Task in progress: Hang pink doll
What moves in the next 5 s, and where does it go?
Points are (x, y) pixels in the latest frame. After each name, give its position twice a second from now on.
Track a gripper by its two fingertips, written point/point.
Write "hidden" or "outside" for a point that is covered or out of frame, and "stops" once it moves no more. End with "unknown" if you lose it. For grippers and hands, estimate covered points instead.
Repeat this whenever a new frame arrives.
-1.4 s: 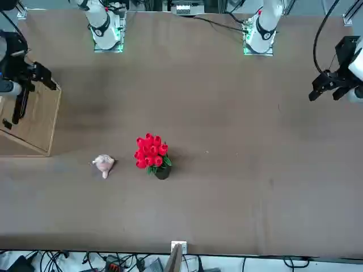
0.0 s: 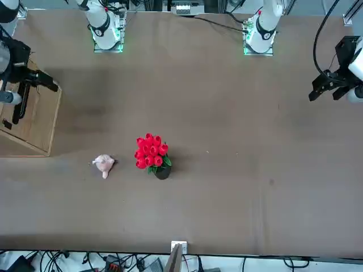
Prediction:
pink plush doll: (104, 165) (104, 165) (104, 165) (104, 165) (104, 165) (104, 165) (104, 165) (92, 163) (66, 159) (41, 154) (34, 146)
left gripper: (57, 90)/(36, 86) (76, 116)/(59, 115) (95, 142)/(82, 144) (109, 161)/(100, 167) (110, 163)/(102, 170) (111, 164)/(104, 173) (111, 164)/(104, 172) (99, 161)/(91, 169) (74, 157)/(65, 164) (49, 152)/(40, 160) (42, 140)/(37, 148)

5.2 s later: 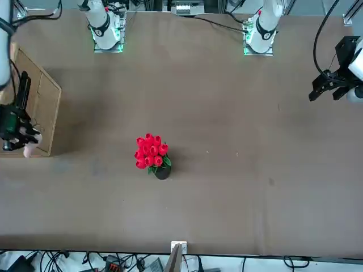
pink plush doll: (31, 142) (30, 136) (29, 131) (31, 130) (31, 130) (31, 131) (32, 131) (32, 132) (31, 137) stops
left gripper: (39, 134)/(36, 142) (37, 128)/(34, 136) (35, 123)/(33, 131) (37, 122)/(35, 130) (37, 122)/(35, 130) (37, 123)/(35, 131) (38, 123)/(36, 131) (38, 122)/(36, 132) (37, 117)/(33, 136) (34, 111)/(34, 134) (41, 123)/(32, 129)

